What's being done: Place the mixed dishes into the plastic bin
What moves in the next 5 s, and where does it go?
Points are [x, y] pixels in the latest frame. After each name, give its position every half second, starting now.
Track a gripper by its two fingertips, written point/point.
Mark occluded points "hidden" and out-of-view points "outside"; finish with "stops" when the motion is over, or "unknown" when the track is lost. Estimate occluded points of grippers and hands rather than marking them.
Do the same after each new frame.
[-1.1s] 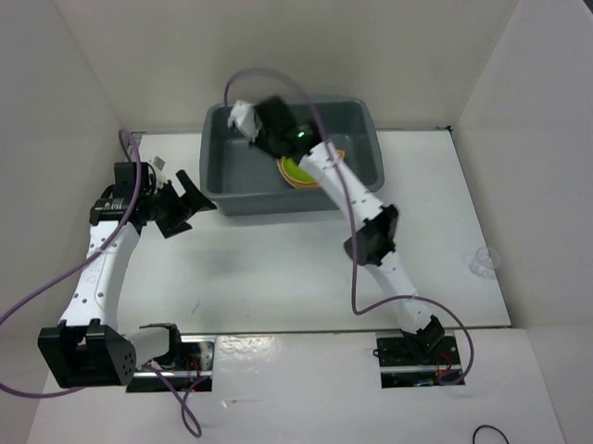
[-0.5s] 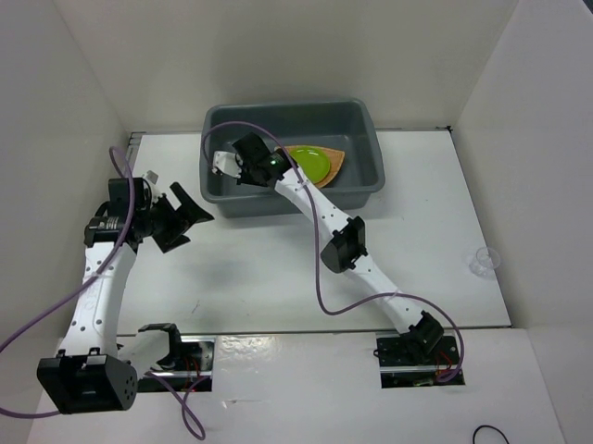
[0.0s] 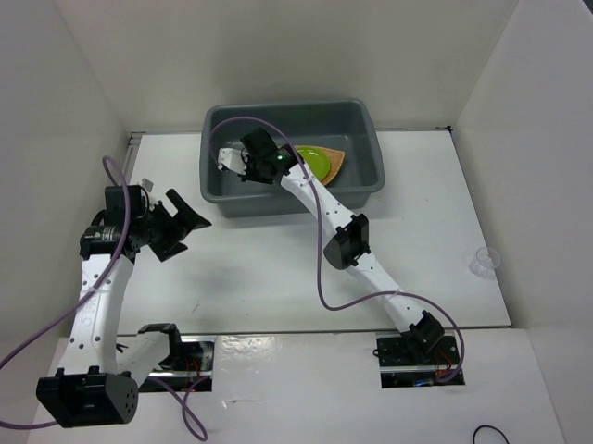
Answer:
robot's left gripper: [187, 245]/[209, 223] [188, 251]/[210, 229] [187, 250]/[209, 228] [190, 246]/[212, 225] [197, 243]/[218, 223] [199, 231]/[221, 212] [199, 233]/[221, 214] [199, 240]/[221, 221] [196, 239]/[218, 219] [193, 242]/[215, 222] [191, 248]/[213, 228]
robot's right gripper: [262, 176]/[263, 173] [263, 177]/[264, 172] [263, 168]/[272, 150] [391, 107]/[423, 96] [445, 238]/[475, 230] [466, 258]/[492, 257] [471, 259]/[473, 259] [455, 206]/[456, 206] [282, 118]/[283, 117] [267, 186]/[267, 185] [273, 190]/[274, 189]

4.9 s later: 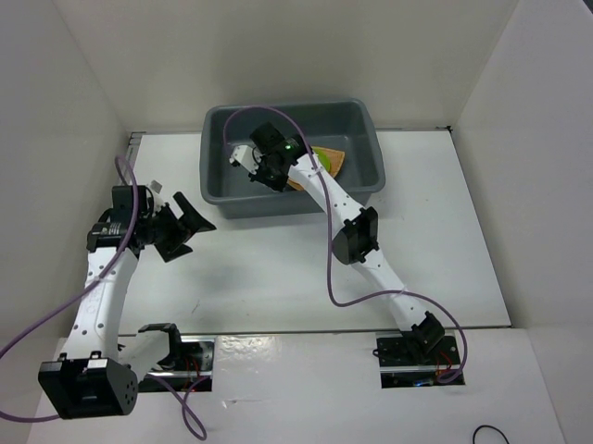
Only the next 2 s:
robot's left gripper: [192, 248]/[214, 227] [189, 250]/[212, 229] [190, 252]/[212, 230] [191, 247]/[213, 226] [195, 213]/[218, 200]
robot's right gripper: [274, 189]/[274, 189] [272, 190]/[272, 189] [270, 195]/[271, 189] [274, 147]/[290, 120] [390, 165]/[420, 152]

